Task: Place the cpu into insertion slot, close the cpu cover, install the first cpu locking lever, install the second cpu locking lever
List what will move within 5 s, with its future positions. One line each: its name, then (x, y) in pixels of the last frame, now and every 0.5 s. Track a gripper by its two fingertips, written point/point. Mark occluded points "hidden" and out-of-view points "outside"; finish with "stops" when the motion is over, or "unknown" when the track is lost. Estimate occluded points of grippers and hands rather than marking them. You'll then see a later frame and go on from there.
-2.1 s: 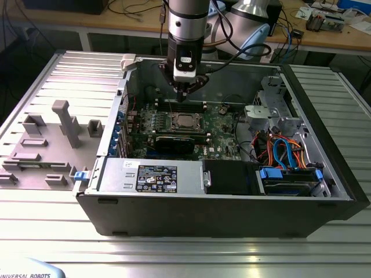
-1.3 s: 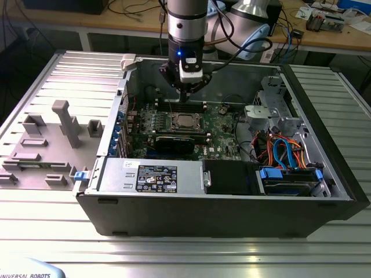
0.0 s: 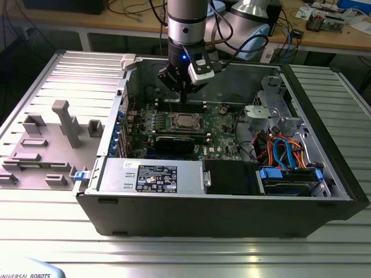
gripper: (183, 103)/(183, 103) (183, 103)/(183, 103) (183, 103)/(183, 103) (183, 103)/(183, 103) (183, 103)/(183, 103) (179, 103)/(179, 103) (171, 103)/(171, 103) (164, 103)/(164, 103) (163, 102)/(163, 102) (163, 99)/(163, 99) (165, 99)/(165, 99)

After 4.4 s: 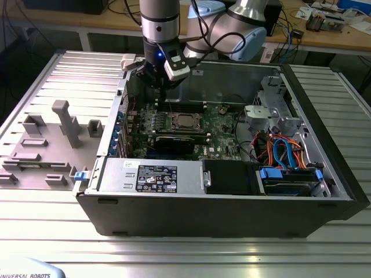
metal CPU locking lever: (170, 107) (172, 106) (173, 106) (175, 106) (178, 107) (181, 108) stops
gripper: (163, 99)/(163, 99) (164, 99)/(164, 99) (169, 99)/(169, 99) (173, 99)/(173, 99) (174, 99)/(174, 99) (174, 99)/(174, 99) (174, 99)/(174, 99) (177, 102)/(177, 102) stops

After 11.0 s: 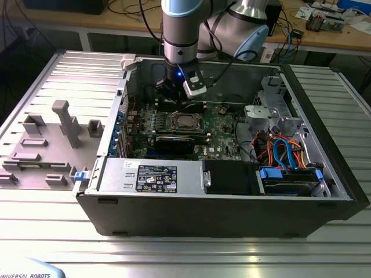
gripper: (179, 109)/(179, 109) (179, 110)/(179, 110) (179, 110)/(179, 110) (180, 110)/(179, 110) (180, 109)/(179, 108) (181, 107)/(181, 106) (185, 107)/(185, 107) (187, 107)/(186, 107) (188, 106)/(188, 106) stops

